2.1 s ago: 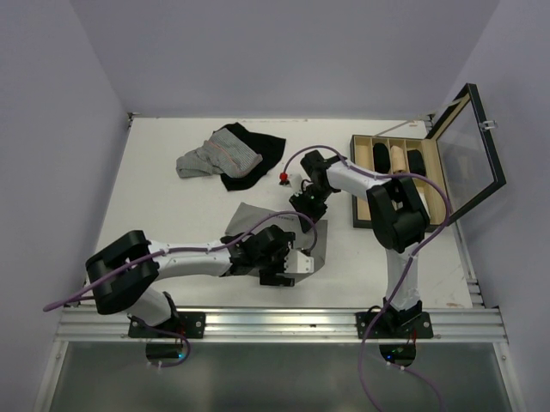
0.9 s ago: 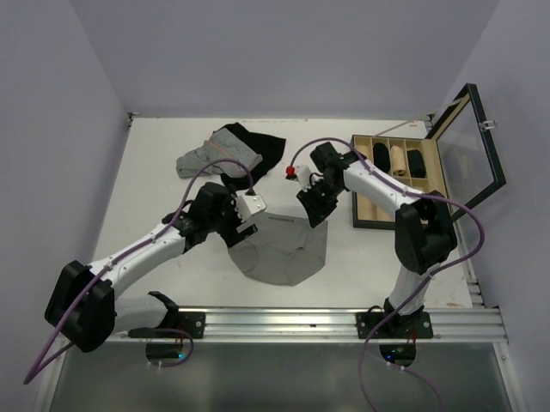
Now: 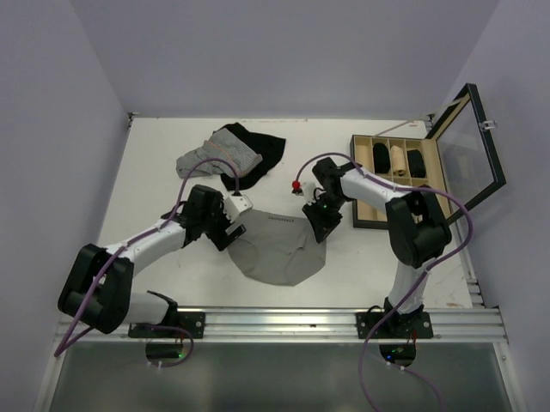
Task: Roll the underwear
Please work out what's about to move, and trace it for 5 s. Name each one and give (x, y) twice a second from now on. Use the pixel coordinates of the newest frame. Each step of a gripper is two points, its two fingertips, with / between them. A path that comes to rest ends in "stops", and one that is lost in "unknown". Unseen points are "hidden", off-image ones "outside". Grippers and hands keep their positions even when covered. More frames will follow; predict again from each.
grey underwear: (278, 245) (279, 245) (280, 245) (280, 246) (279, 247) (277, 246) (275, 242) (273, 244) (271, 245) (266, 245) (266, 245)
robot's left gripper: (217, 216)/(233, 239) (217, 217)/(232, 240) (216, 217)/(231, 239) (216, 219)/(230, 243) (222, 207)/(236, 231) (228, 214)/(241, 231) (243, 183)/(257, 203) (233, 197)/(245, 219) (234, 226)/(241, 241) (235, 197)/(245, 215) (248, 179)/(256, 195)
robot's right gripper: (318, 241)/(320, 240) (323, 249)/(325, 248) (328, 248)/(330, 246) (328, 250)/(330, 247) (316, 228)/(318, 225) (314, 230)/(316, 228) (302, 252)/(304, 249) (308, 243)/(309, 242) (307, 264)/(307, 264) (293, 251)/(294, 248) (292, 201)/(295, 197)

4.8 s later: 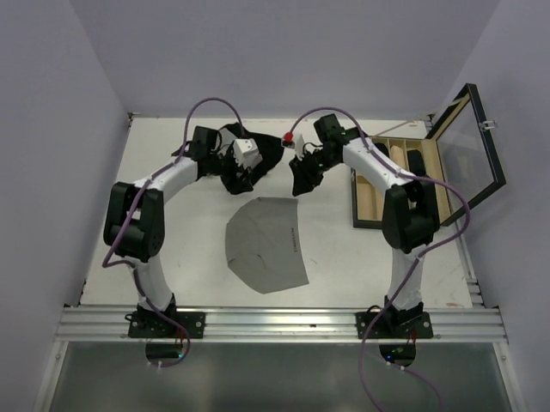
robot's left gripper: (245, 172)/(253, 189) (252, 185)/(259, 199) (250, 186)/(258, 201) (256, 183)/(262, 194) (257, 190)/(261, 200) (259, 195)/(260, 198) (258, 188)/(262, 198) (259, 191)/(262, 198) (261, 198)/(261, 199) (261, 194)/(261, 194) (264, 222)/(264, 222)
robot's right gripper: (293, 195)/(295, 191) (290, 200)/(293, 195) (288, 197)/(290, 191) (289, 197)/(290, 193) (290, 200)/(291, 197) (290, 199)/(290, 199) (290, 199)/(290, 199) (290, 199)/(290, 199) (291, 199)/(291, 199) (294, 195)/(294, 195) (298, 219)/(298, 219)

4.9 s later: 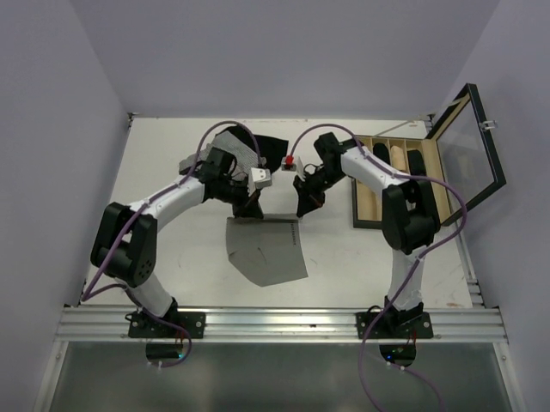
grey underwear: (266, 248) (270, 253) (273, 259) (274, 261) (276, 263) (277, 264) (266, 251) (258, 241) stops
robot's left gripper: (264, 216)/(264, 216) (262, 236)/(262, 236) (262, 253)/(262, 253) (265, 261)/(265, 261) (265, 264)/(265, 268) (256, 240)/(257, 251) (242, 235)/(244, 241) (219, 212)/(226, 223) (257, 226)/(260, 232) (274, 236)/(276, 242) (272, 243)/(273, 249)
robot's right gripper: (298, 215)/(298, 215) (302, 236)/(302, 236) (303, 247)/(303, 247) (306, 262)/(306, 262) (308, 266)/(308, 265) (308, 267)/(308, 264) (299, 260)/(300, 259) (280, 219)/(281, 218) (297, 224)/(297, 224) (295, 233)/(295, 233) (295, 234)/(295, 234)

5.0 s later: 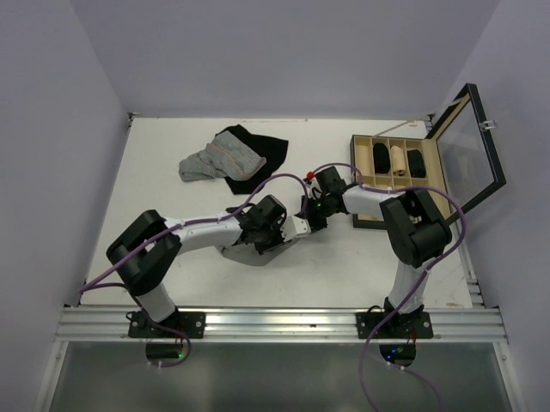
grey underwear: (257, 239) (257, 240) (257, 241) (258, 242) (258, 242) (258, 243) (258, 244) (259, 245) (261, 245) (262, 246) (263, 251)
robot's left gripper: (272, 244)/(273, 248) (272, 247)/(272, 247) (275, 253)/(275, 253) (275, 255)/(275, 256) (274, 257)/(274, 257) (274, 258)/(274, 258) (276, 257)/(277, 264) (256, 216)/(262, 228) (241, 227)/(247, 237) (237, 238)/(241, 246) (225, 251)/(227, 257)
robot's right gripper: (295, 234)/(295, 234) (294, 234)/(294, 234) (296, 235)/(296, 235) (297, 225)/(299, 225) (298, 234)/(301, 234) (297, 234)/(301, 234) (300, 228)/(303, 228) (286, 240)/(287, 240) (296, 247)/(296, 247) (282, 232)/(283, 232) (288, 254)/(289, 253)

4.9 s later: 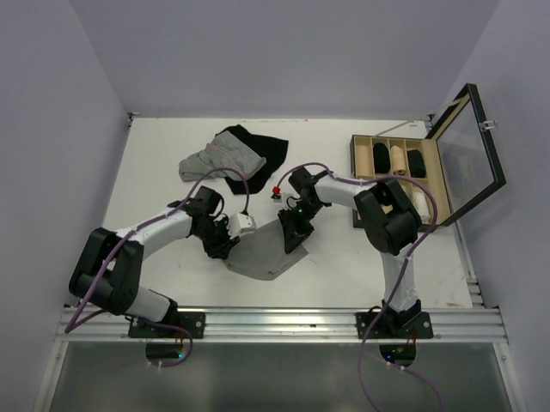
robot's left gripper: (225, 250)/(227, 257) (221, 236)/(225, 250) (210, 234)/(215, 244) (215, 241)/(219, 248) (217, 250)/(217, 250) (216, 225)/(218, 227) (221, 201)/(224, 210) (266, 245)/(267, 258) (276, 262)/(275, 278) (279, 270)/(278, 278) (281, 266)/(279, 282)
robot's right gripper: (287, 252)/(288, 251) (277, 231)/(279, 230) (275, 226)/(277, 225) (278, 230)/(279, 229) (278, 230)/(280, 228) (282, 228)/(283, 227) (291, 214)/(295, 212) (292, 251)/(294, 251) (292, 258)/(294, 257) (294, 259)/(296, 259) (288, 230)/(290, 229)

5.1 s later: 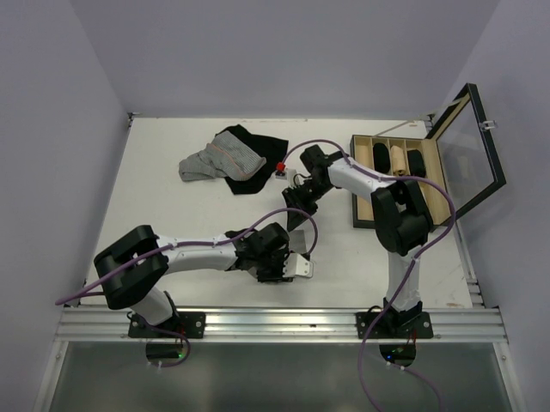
grey underwear: (269, 254) (269, 254) (269, 255) (269, 255) (269, 253) (267, 246) (263, 242) stops
robot's left gripper: (280, 270)/(279, 280) (278, 269)/(277, 281) (279, 274)/(278, 282) (282, 282)/(282, 282) (281, 263)/(281, 263) (274, 245)/(274, 245) (272, 233)/(272, 233) (269, 227)/(269, 227) (266, 208)/(268, 221) (222, 217)/(229, 226) (227, 233)/(230, 236)
robot's right gripper: (288, 230)/(290, 229) (290, 232)/(292, 231) (291, 231)/(293, 230) (289, 223)/(291, 222) (286, 225)/(288, 225) (285, 230)/(287, 229) (285, 231)/(286, 231) (285, 232)/(287, 231) (294, 214)/(297, 213) (294, 228)/(297, 225) (295, 227)/(297, 224)

